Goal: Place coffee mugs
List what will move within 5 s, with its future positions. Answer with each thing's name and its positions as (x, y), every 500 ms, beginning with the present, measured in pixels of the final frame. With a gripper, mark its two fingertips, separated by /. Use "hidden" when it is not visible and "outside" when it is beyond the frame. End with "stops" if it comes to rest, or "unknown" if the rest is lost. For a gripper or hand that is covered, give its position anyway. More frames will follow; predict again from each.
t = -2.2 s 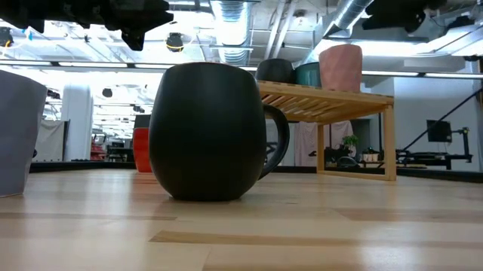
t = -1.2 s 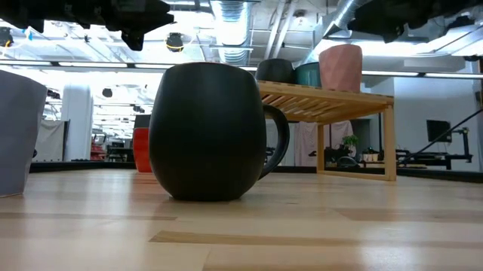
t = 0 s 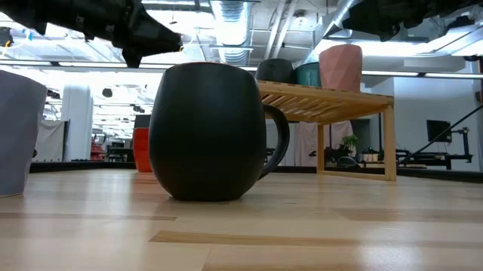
red mug: (149, 150) (149, 150) (148, 150) (145, 150) (142, 134) (183, 71) (221, 54) (227, 72) (230, 75) stops
robot's left gripper: (179, 47)/(179, 41) (152, 85)/(157, 84) (162, 122)/(167, 121) (155, 135)/(160, 135) (150, 128)/(150, 128) (196, 49)/(196, 49) (231, 39)/(231, 39) (238, 65)/(239, 65) (243, 65)/(245, 65) (243, 64)/(247, 63) (241, 60)/(246, 58)

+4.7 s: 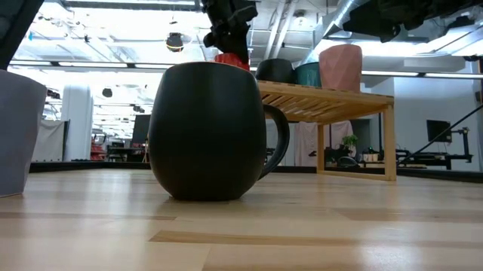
robot's left gripper: (242, 65)/(246, 64) (243, 45)/(249, 42) (254, 7)/(259, 5) (233, 7)/(237, 4) (171, 2)/outside outside outside outside stops
robot's right gripper: (348, 17)/(342, 28) (348, 17)/(342, 28) (349, 22)/(343, 32) (350, 23)/(343, 34) (348, 18)/(342, 30) (349, 19)/(343, 31) (339, 29)/(331, 42) (274, 27)/(273, 44) (231, 58)/(232, 74) (218, 94)/(223, 103) (212, 79)/(216, 89)

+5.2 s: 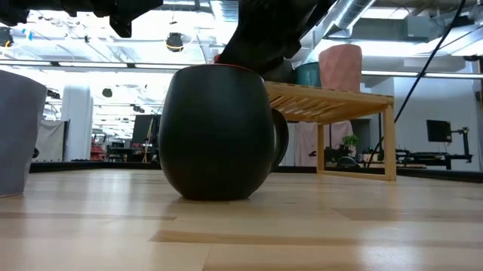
rounded black mug: (219, 132) (224, 132) (233, 127) (268, 56) (273, 3) (282, 46) (285, 61) stops
robot's right gripper: (212, 83)/(217, 90) (231, 105)/(236, 109) (231, 107)/(232, 108) (257, 42)/(256, 44) outside (286, 40)/(287, 40) (287, 53)/(288, 53) (286, 54)/(289, 54) (282, 46)/(286, 46) (300, 17)/(305, 22) (346, 8)/(345, 20)

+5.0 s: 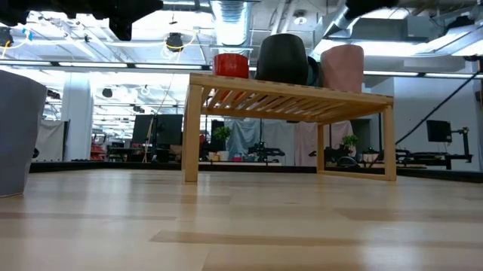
gray faceted mug: (8, 132) (8, 132) (8, 132) (8, 132) (8, 132) (8, 132) (8, 132) (51, 98) (124, 39) (195, 14) (223, 49)
robot's left gripper: (162, 3)/outside (162, 2)/outside (162, 2)/outside outside (91, 44)/(68, 29) (42, 92)/(11, 85) (39, 105)/(9, 101) (28, 121)/(1, 119) (67, 77)/(66, 77) (203, 1)/(203, 1) (229, 45)/(229, 45)
robot's right gripper: (345, 8)/(345, 20) outside/(325, 0) outside/(325, 1) outside/(325, 1) outside/(325, 2) outside/(325, 2) outside/(325, 2) outside/(325, 2) outside/(324, 2) outside/(322, 7) outside/(323, 11)

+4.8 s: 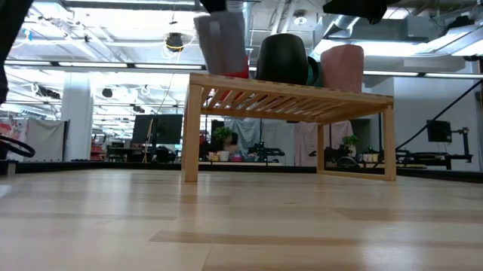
gray faceted mug: (222, 44) (225, 58) (229, 61) stops
robot's left gripper: (226, 31)/(226, 31) (228, 51)/(228, 52) (243, 47)/(242, 49) (238, 16)/(236, 15) outside outside (175, 1)/outside (175, 2)/outside (175, 3)/outside (168, 19)/(162, 13) (135, 50)/(135, 50)
robot's right gripper: outside/(323, 10) outside/(323, 11) outside/(323, 11) outside/(323, 11) outside/(323, 9) outside outside/(322, 5) stops

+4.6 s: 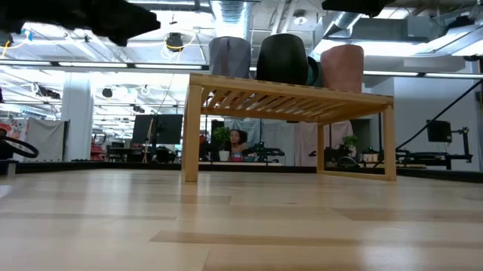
robot's left gripper: (161, 23)/(157, 18) (132, 60)/(132, 60) (123, 67)/(123, 67) (103, 67)/(103, 67) stops
robot's right gripper: outside/(322, 7) outside/(322, 7) outside/(322, 7) outside/(323, 7) outside/(333, 4) (370, 30)/(370, 30) (365, 50)/(365, 50) (370, 71)/(370, 71) (382, 59)/(382, 59) (385, 67)/(385, 67) (389, 71)/(386, 72)

